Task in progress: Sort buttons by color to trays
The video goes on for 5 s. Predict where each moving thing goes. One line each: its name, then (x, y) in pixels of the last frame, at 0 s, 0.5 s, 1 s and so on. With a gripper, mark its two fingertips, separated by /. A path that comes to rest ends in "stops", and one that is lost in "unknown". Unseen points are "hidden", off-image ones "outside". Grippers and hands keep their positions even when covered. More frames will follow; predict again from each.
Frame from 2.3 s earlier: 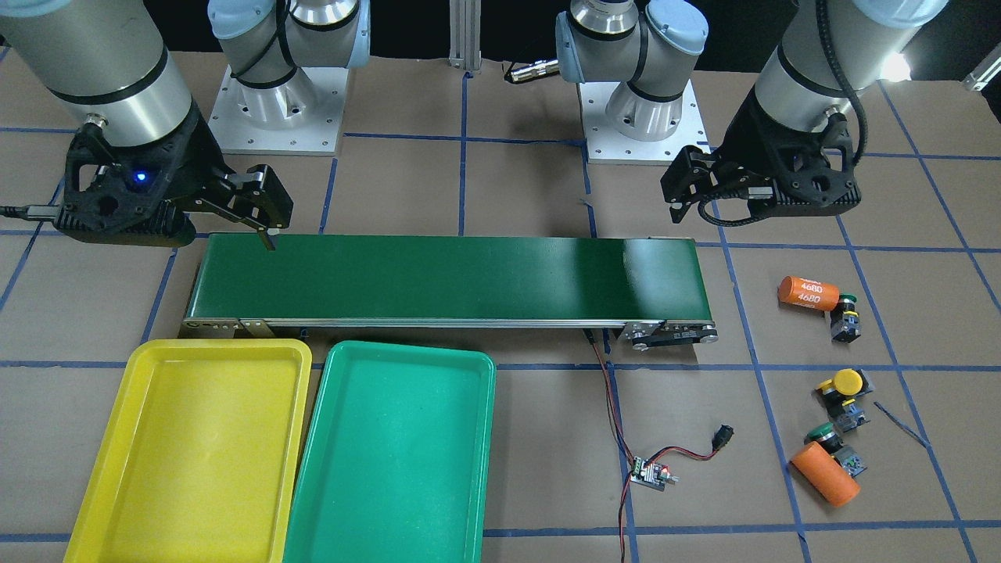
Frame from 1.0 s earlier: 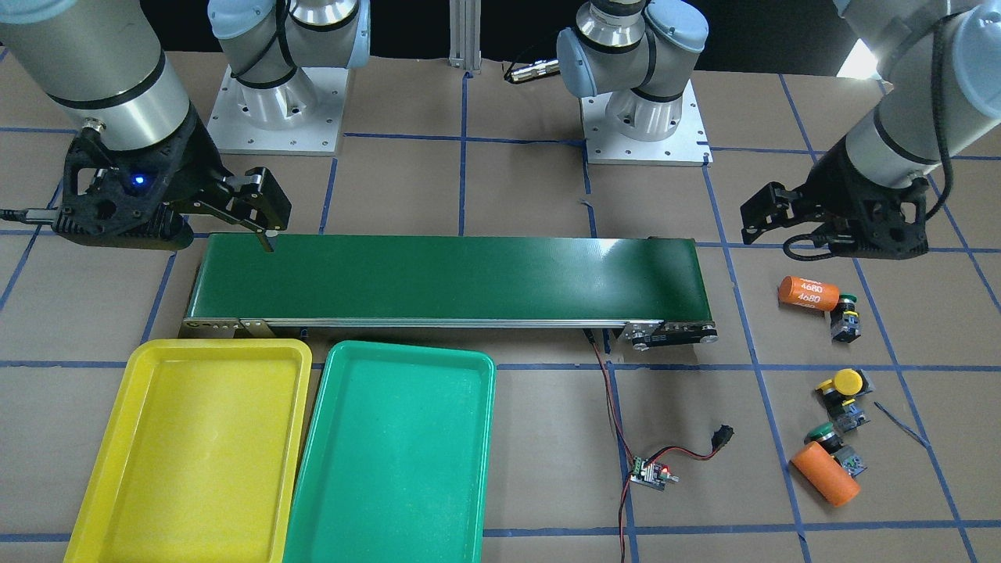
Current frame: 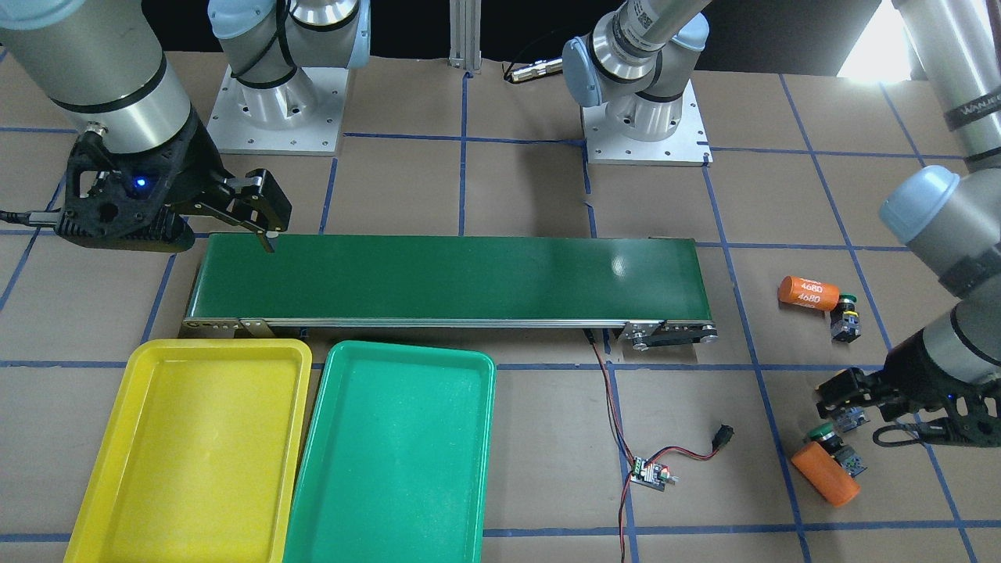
plain orange cylinder: (826, 474) (822, 477) (819, 479) (824, 478) (811, 447) (760, 357) (711, 275) (686, 277) (662, 279) (646, 279) (636, 278)
robot's left gripper: (880, 414)/(820, 410) (847, 458)/(797, 467) (833, 474)/(784, 487) (838, 481)/(792, 493) (830, 466)/(802, 472) (782, 364)/(756, 375) (714, 272)/(692, 286) (673, 253)/(653, 270) (665, 273)/(647, 292) (671, 260)/(637, 295) (739, 271)/(697, 300)

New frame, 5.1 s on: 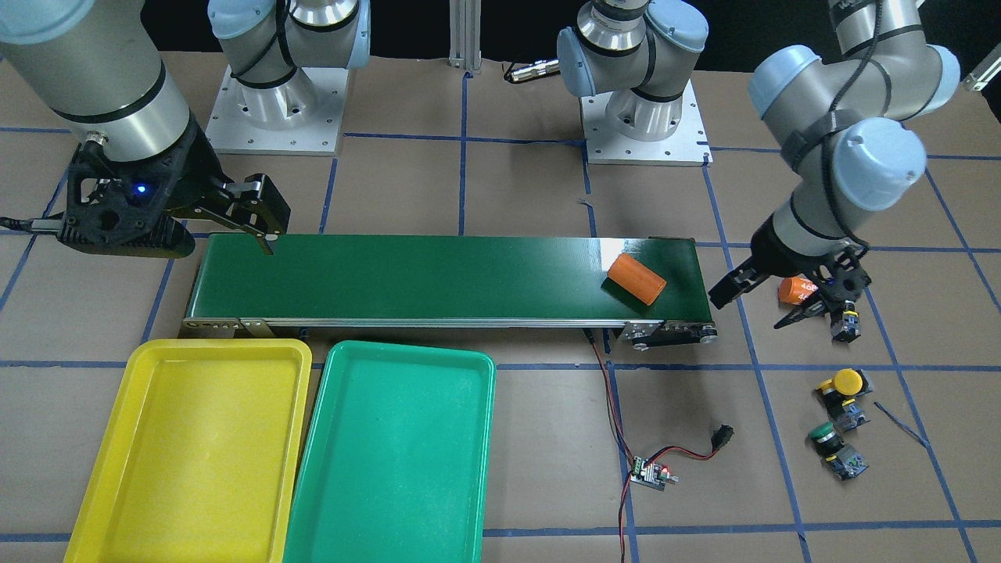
plain orange cylinder: (635, 278) (625, 278) (616, 278) (606, 278) (596, 278) (586, 278) (576, 278) (566, 278) (555, 277) (545, 277) (535, 277)
green push button: (837, 449) (836, 449) (835, 450) (834, 450) (793, 409) (748, 364) (703, 318) (676, 300) (654, 287) (636, 278) (627, 278)
robot's left gripper: (756, 277)/(713, 305) (860, 377)/(806, 394) (884, 468)/(828, 477) (874, 467)/(820, 475) (859, 454)/(829, 459) (817, 442)/(794, 445) (724, 350)/(700, 351) (645, 286)/(621, 286) (653, 283)/(629, 282) (671, 290)/(626, 291) (737, 291)/(682, 293)
robot's right gripper: (270, 247)/(185, 243) (269, 247)/(185, 243) (269, 248)/(185, 244) (272, 246)/(187, 242) (277, 248)/(193, 244) (278, 246)/(194, 242) (266, 241)/(181, 237) (265, 233)/(179, 228) (285, 201)/(206, 197) (314, 203)/(247, 200) (321, 205)/(256, 214)

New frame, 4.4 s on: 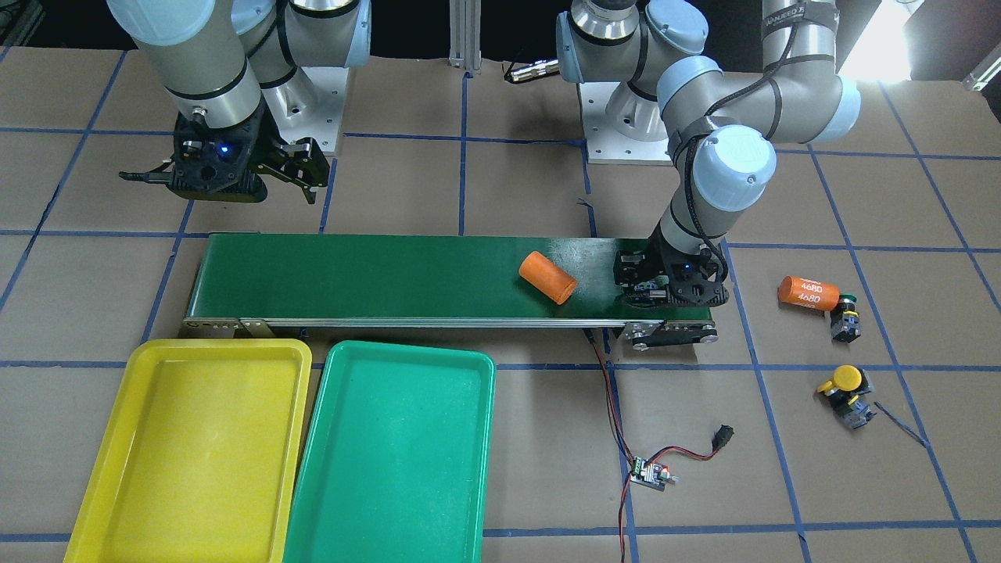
plain orange cylinder: (547, 277) (537, 277) (527, 277) (517, 277) (506, 277) (496, 277) (485, 277) (475, 277) (465, 277) (455, 277) (445, 277)
green push button: (638, 278) (629, 278) (620, 278) (610, 278) (600, 278) (589, 278) (578, 278) (567, 278) (557, 278) (547, 278) (537, 278)
orange cylinder marked 4680: (809, 292) (809, 292) (809, 292) (809, 292) (808, 293) (806, 294) (804, 295) (788, 289) (769, 280) (750, 271) (707, 269)
robot's left gripper: (664, 290)/(628, 290) (710, 291)/(655, 294) (818, 286)/(764, 284) (855, 282)/(806, 277) (845, 287)/(799, 280) (834, 287)/(789, 276) (826, 291)/(782, 279) (821, 300)/(779, 291) (830, 307)/(787, 300) (794, 279)/(748, 275) (691, 260)/(644, 260)
robot's right gripper: (310, 197)/(242, 194) (319, 205)/(253, 208) (323, 212)/(260, 230) (324, 224)/(259, 228) (325, 229)/(262, 231) (327, 240)/(263, 242) (328, 254)/(265, 256) (328, 255)/(266, 257) (328, 257)/(265, 259) (327, 262)/(264, 264) (324, 273)/(259, 275)

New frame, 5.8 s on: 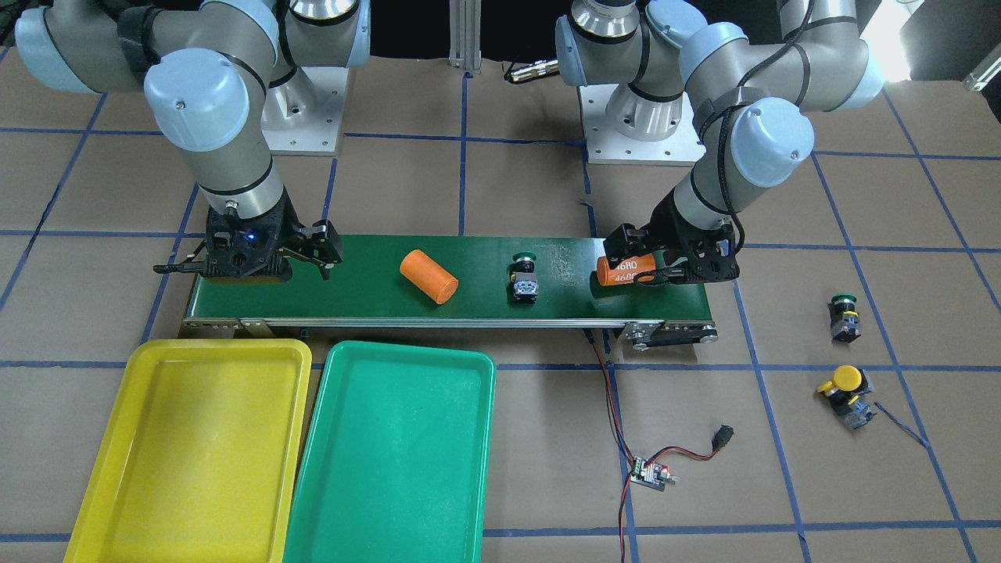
plain orange cylinder: (429, 277) (419, 276) (410, 275) (400, 275) (389, 275) (379, 275) (369, 275) (358, 275) (348, 275) (338, 274) (328, 274)
green push button: (522, 278) (513, 277) (504, 277) (495, 277) (485, 277) (475, 277) (464, 277) (454, 277) (443, 277) (433, 277) (423, 277)
orange cylinder marked 4680: (626, 271) (616, 269) (607, 267) (597, 267) (587, 267) (578, 267) (568, 267) (558, 267) (548, 268) (538, 268) (528, 269)
green push button with yellow tab: (845, 317) (845, 317) (845, 317) (845, 317) (845, 317) (845, 317) (767, 302) (685, 285) (630, 276) (616, 277) (603, 278)
robot's left gripper: (661, 261)/(611, 263) (732, 277)/(678, 281) (844, 312)/(792, 309) (876, 330)/(828, 320) (863, 334)/(821, 323) (847, 331)/(830, 327) (787, 321)/(769, 317) (686, 290)/(666, 288) (639, 285)/(614, 283) (673, 287)/(620, 284) (761, 323)/(701, 321)

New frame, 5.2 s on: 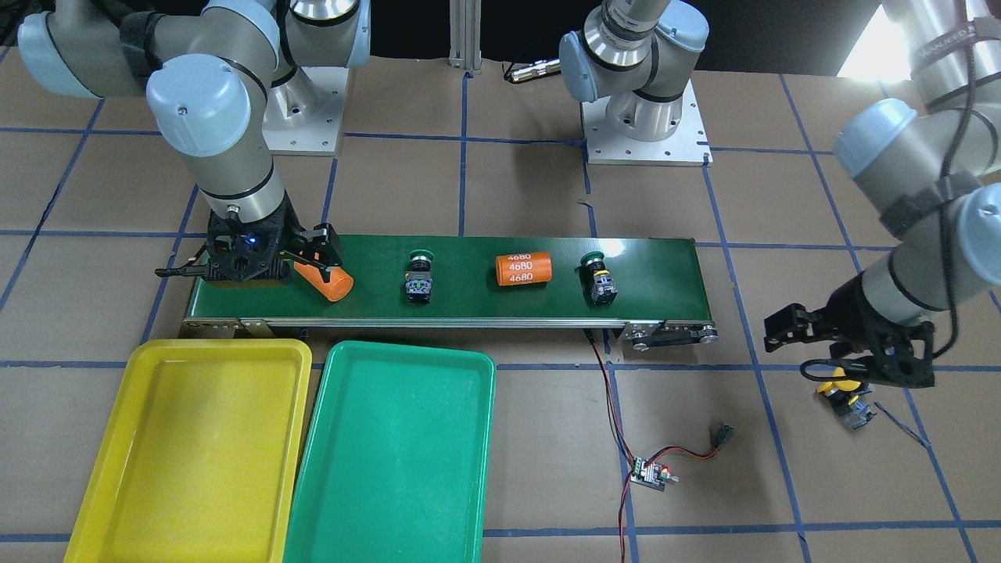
plain orange cylinder: (324, 274) (312, 274) (300, 274) (289, 274) (278, 274) (267, 274) (256, 274) (244, 274) (232, 274) (221, 273) (208, 273)
green push button: (419, 277) (408, 277) (397, 277) (385, 277) (380, 279) (383, 309) (390, 369) (397, 428) (404, 431) stops
orange cylinder marked 4680: (524, 269) (513, 268) (502, 267) (492, 267) (481, 267) (470, 267) (460, 267) (449, 267) (438, 267) (427, 267) (416, 267)
green push button with yellow tab: (597, 278) (587, 278) (577, 278) (567, 278) (556, 278) (545, 278) (535, 278) (524, 278) (515, 278) (504, 278) (493, 278)
large-cap yellow push button: (846, 382) (846, 382) (846, 382) (846, 382) (846, 382) (840, 368) (827, 341) (814, 314) (701, 271) (648, 274) (611, 283)
robot's left gripper: (821, 351)/(761, 344) (891, 386)/(834, 367) (875, 390)/(827, 356) (860, 388)/(820, 344) (862, 398)/(825, 351) (855, 393)/(825, 354) (853, 378)/(836, 358) (805, 330)/(786, 311) (694, 282)/(675, 264) (629, 283)/(612, 264) (632, 285)/(601, 254)
robot's right gripper: (326, 277)/(261, 280) (363, 263)/(300, 265) (408, 250)/(348, 251) (412, 269)/(356, 269) (407, 280)/(363, 281) (394, 292)/(369, 292) (398, 369)/(371, 369) (410, 418)/(376, 421) (409, 383)/(341, 390) (362, 307)/(289, 313) (345, 238)/(278, 244)

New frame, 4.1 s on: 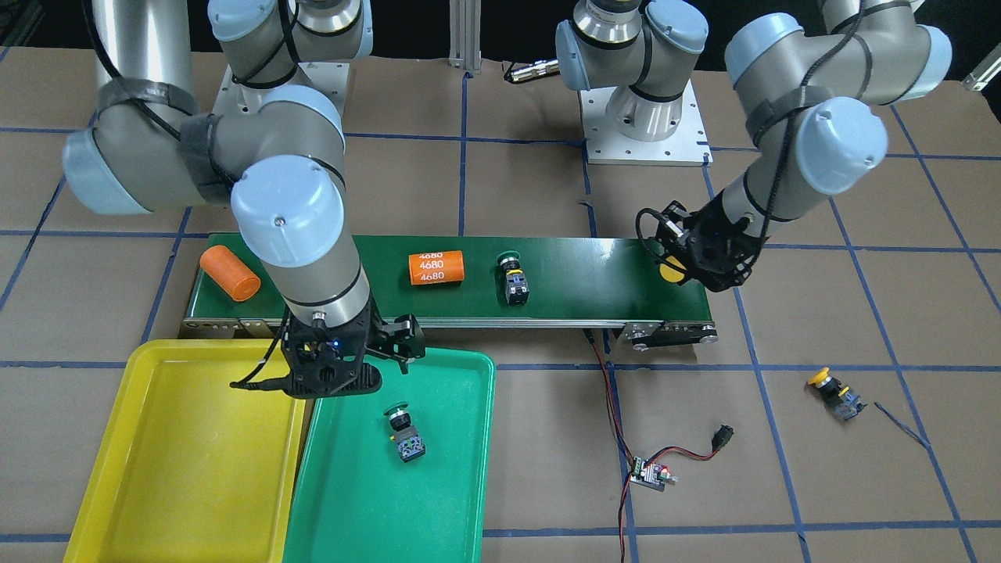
plain orange cylinder: (230, 274) (219, 273) (205, 273) (187, 277) (151, 280) (106, 282) (66, 277) (51, 267) (39, 260) (27, 252) (27, 252)
orange cylinder marked 4680: (436, 267) (425, 267) (414, 267) (403, 267) (392, 267) (382, 267) (371, 267) (362, 267) (352, 267) (343, 267) (332, 267)
green push button with yellow tab: (513, 278) (502, 278) (491, 278) (480, 277) (469, 277) (459, 277) (449, 277) (439, 277) (429, 278) (419, 278) (411, 278)
large-cap yellow push button: (682, 264) (641, 275) (610, 283) (599, 283) (588, 283) (579, 283) (568, 283) (559, 283) (550, 283) (541, 283) (532, 283)
small-cap yellow push button: (837, 394) (837, 394) (837, 394) (837, 394) (837, 394) (837, 394) (837, 394) (833, 390) (829, 385) (824, 380) (805, 326)
robot's left gripper: (680, 280)/(661, 262) (623, 283)/(607, 264) (641, 286)/(604, 251) (764, 318)/(707, 288) (863, 374)/(803, 349) (883, 411)/(829, 377) (869, 416)/(819, 380) (856, 410)/(810, 374) (843, 402)/(800, 366) (837, 392)/(799, 365) (822, 335)/(780, 322)
robot's right gripper: (404, 370)/(335, 377) (353, 293)/(279, 299) (346, 238)/(280, 245) (344, 243)/(280, 250) (387, 238)/(325, 244) (412, 249)/(352, 257) (416, 249)/(357, 257) (430, 255)/(372, 261) (433, 262)/(376, 268) (434, 266)/(377, 272) (430, 273)/(381, 278)

